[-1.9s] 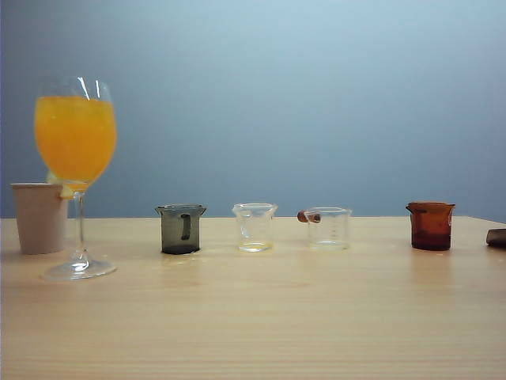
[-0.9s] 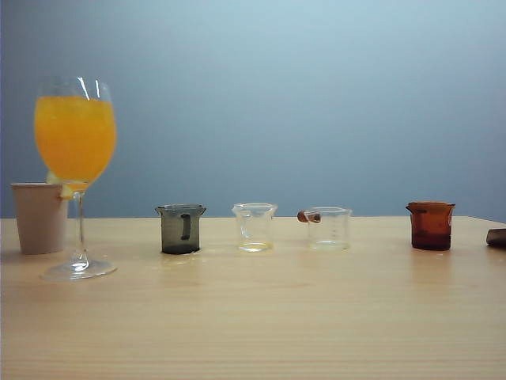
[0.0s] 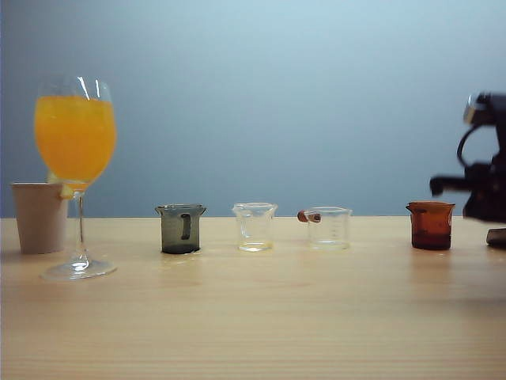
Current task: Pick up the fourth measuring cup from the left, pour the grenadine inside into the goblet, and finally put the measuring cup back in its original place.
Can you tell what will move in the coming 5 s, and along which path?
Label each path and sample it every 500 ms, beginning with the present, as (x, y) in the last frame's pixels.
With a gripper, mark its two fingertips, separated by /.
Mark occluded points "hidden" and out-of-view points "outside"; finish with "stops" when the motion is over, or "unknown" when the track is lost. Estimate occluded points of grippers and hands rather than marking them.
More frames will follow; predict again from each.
amber glass measuring cup: (431, 226) (431, 226) (431, 226) (431, 226) (431, 226) (431, 226) (432, 225) (426, 207) (379, 159) (308, 102) (237, 73)
robot's left gripper: outside outside outside outside outside outside outside outside outside outside (33, 11)/(33, 11)
robot's right gripper: (468, 209)/(469, 210) (442, 218)/(443, 218) (416, 225)/(478, 225) (406, 224)/(464, 224) (397, 227)/(453, 226) (403, 235)/(459, 234) (417, 238)/(447, 237) (412, 223)/(443, 223) (370, 176)/(397, 177) (289, 116)/(314, 119) (213, 68)/(239, 73)

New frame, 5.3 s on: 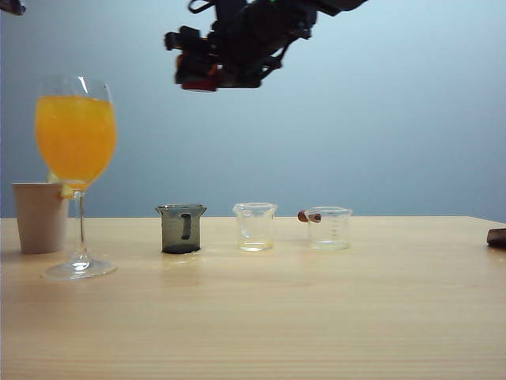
amber glass measuring cup: (198, 68) (162, 68) (143, 68) (128, 65) (119, 63) (118, 61) (118, 58) (112, 54) (104, 50) stops
robot's right gripper: (178, 77)/(205, 82) (132, 83)/(160, 83) (127, 84)/(153, 79) (120, 89)/(145, 80) (113, 88)/(136, 76) (114, 89)/(135, 72) (116, 87)/(135, 68) (106, 83)/(124, 61) (107, 82)/(122, 59) (109, 84)/(121, 58) (107, 84)/(118, 56)

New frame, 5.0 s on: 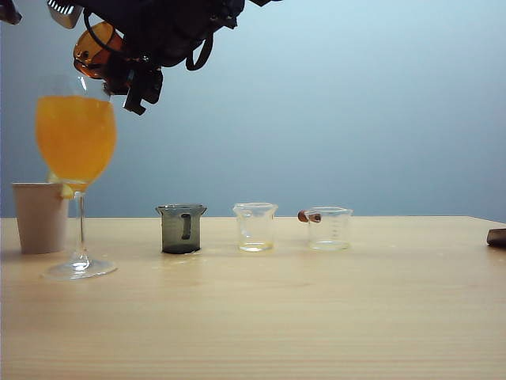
amber glass measuring cup: (102, 51) (91, 49) (92, 47) (87, 35) (79, 33) (73, 31) (73, 29) (73, 25) (73, 25) (72, 30) (72, 34)
robot's left gripper: (28, 27)/(28, 27) (22, 25)/(22, 25) (21, 26)/(21, 26) (20, 25)/(20, 25) (19, 25)/(19, 25) (18, 23)/(18, 23) (15, 23)/(15, 23) stops
robot's right gripper: (108, 84)/(119, 56) (102, 83)/(111, 54) (102, 82)/(110, 52) (96, 69)/(105, 39) (90, 68)/(98, 38) (83, 66)/(90, 35) (82, 65)/(88, 34) (81, 61)/(89, 30) (81, 60)/(87, 27) (84, 74)/(88, 42) (76, 68)/(80, 35)

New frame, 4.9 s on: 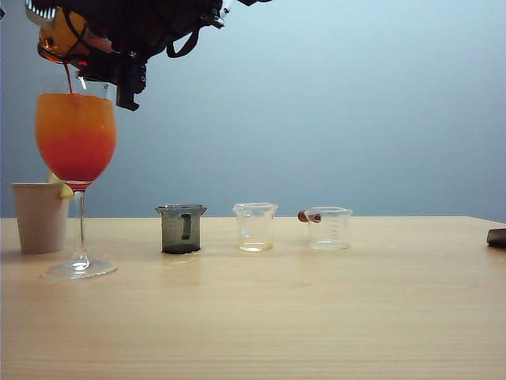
amber glass measuring cup: (72, 36) (70, 25) (71, 26) (74, 27) (77, 24) (77, 18) (77, 18) (76, 12) (78, 26) (77, 26) (73, 20)
robot's left gripper: (13, 24)/(13, 24) (9, 18)/(9, 18) (9, 19)/(9, 19) (9, 19)/(9, 19) (8, 20)/(8, 19) (7, 18)/(7, 18) (5, 16)/(5, 16) outside outside stops
robot's right gripper: (80, 70)/(84, 37) (78, 59)/(83, 26) (80, 61)/(82, 26) (84, 62)/(84, 28) (85, 53)/(84, 18) (86, 52)/(84, 16) (86, 53)/(83, 17) (86, 47)/(83, 12) (88, 56)/(81, 20) (88, 55)/(78, 19) (82, 49)/(73, 12)

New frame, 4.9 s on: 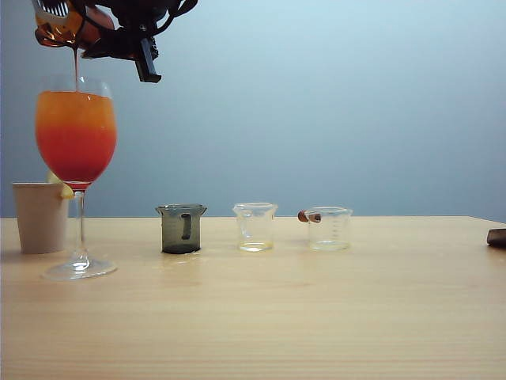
amber glass measuring cup: (74, 21) (71, 20) (69, 20) (67, 20) (67, 19) (71, 14) (85, 7) (127, 5) (239, 7) (365, 50) (408, 140)
robot's right gripper: (83, 49)/(74, 12) (81, 48)/(73, 11) (78, 47)/(70, 10) (78, 47)/(69, 10) (78, 48)/(69, 10) (68, 44)/(74, 12) (79, 38)/(101, 23) outside/(132, 8) (212, 8)/(236, 22) (359, 45)/(391, 47) (414, 149)/(447, 147)

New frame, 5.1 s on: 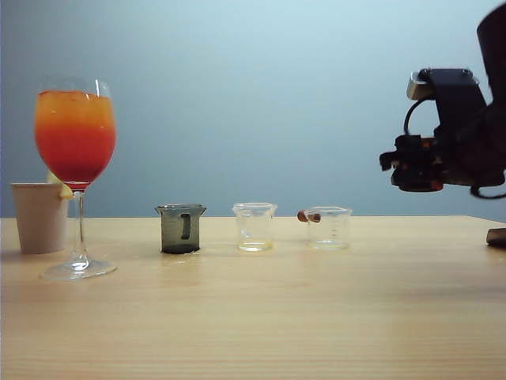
amber glass measuring cup: (419, 165) (406, 196) (397, 217) (399, 224) stops
robot's left gripper: outside outside (210, 1)/(210, 1) (206, 14)/(206, 14) (206, 15)/(206, 15) (204, 10)/(204, 10) outside outside outside (113, 13)/(113, 13) (118, 189)/(118, 189)
robot's right gripper: (400, 177)/(432, 175) (384, 209)/(413, 207) (382, 235)/(411, 234) (387, 237)/(416, 236) (375, 239)/(424, 238) (385, 242)/(440, 241) (432, 213)/(432, 213) (447, 130)/(449, 130) outside (494, 100)/(495, 100) outside

